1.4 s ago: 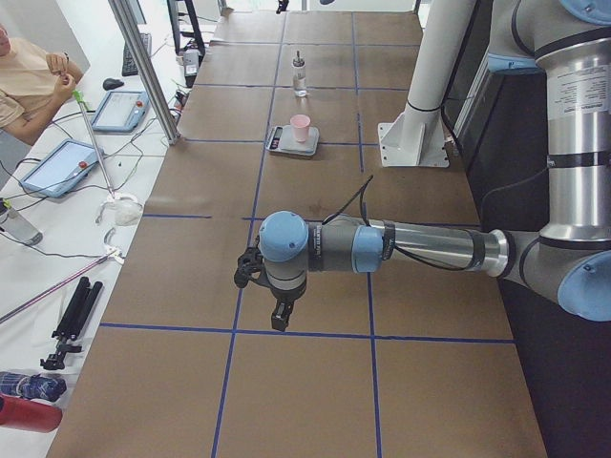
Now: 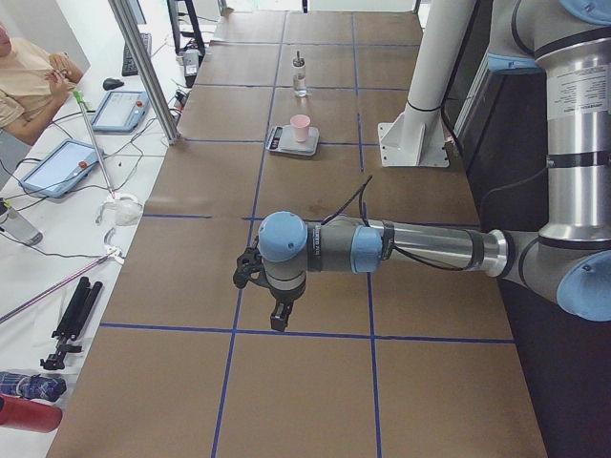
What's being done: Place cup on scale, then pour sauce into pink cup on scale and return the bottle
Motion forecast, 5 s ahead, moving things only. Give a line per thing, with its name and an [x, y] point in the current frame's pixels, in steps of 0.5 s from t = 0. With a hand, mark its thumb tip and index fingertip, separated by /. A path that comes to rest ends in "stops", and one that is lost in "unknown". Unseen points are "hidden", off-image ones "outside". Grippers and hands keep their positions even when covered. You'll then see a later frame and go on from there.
human hand on the left: [51, 74]/[56, 72] [46, 74]/[52, 70] [42, 74]/[48, 68] [37, 74]/[44, 67] [40, 73]/[38, 68] [43, 71]/[33, 69] [45, 72]/[47, 67] [44, 74]/[50, 67] [45, 74]/[53, 68] [50, 74]/[58, 70] [57, 76]/[64, 73]
human hand on the right: [57, 72]/[51, 65] [54, 69]/[47, 64] [50, 66]/[44, 63] [47, 64]/[40, 62] [48, 63]/[42, 62] [49, 63]/[44, 62] [50, 63]/[45, 61] [47, 64]/[40, 60] [45, 67]/[38, 62] [45, 63]/[39, 58] [46, 54]/[40, 48]

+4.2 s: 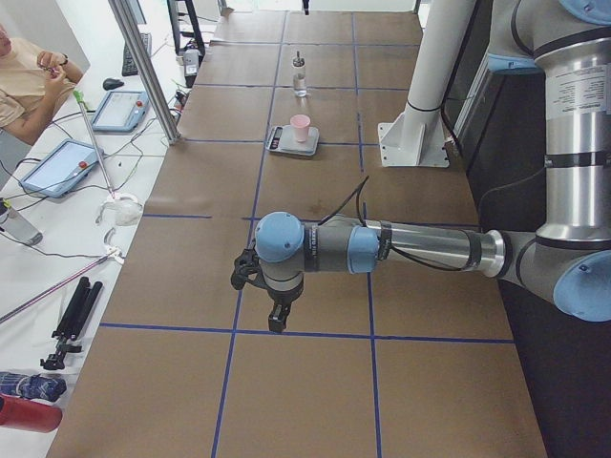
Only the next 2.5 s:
human hand on the left: [47, 73]/[55, 69] [53, 75]/[61, 72] [60, 76]/[67, 74] stops
human hand on the right: [45, 68]/[38, 64] [46, 59]/[40, 53] [47, 50]/[41, 43] [48, 46]/[42, 37] [47, 52]/[42, 44] [47, 55]/[42, 49]

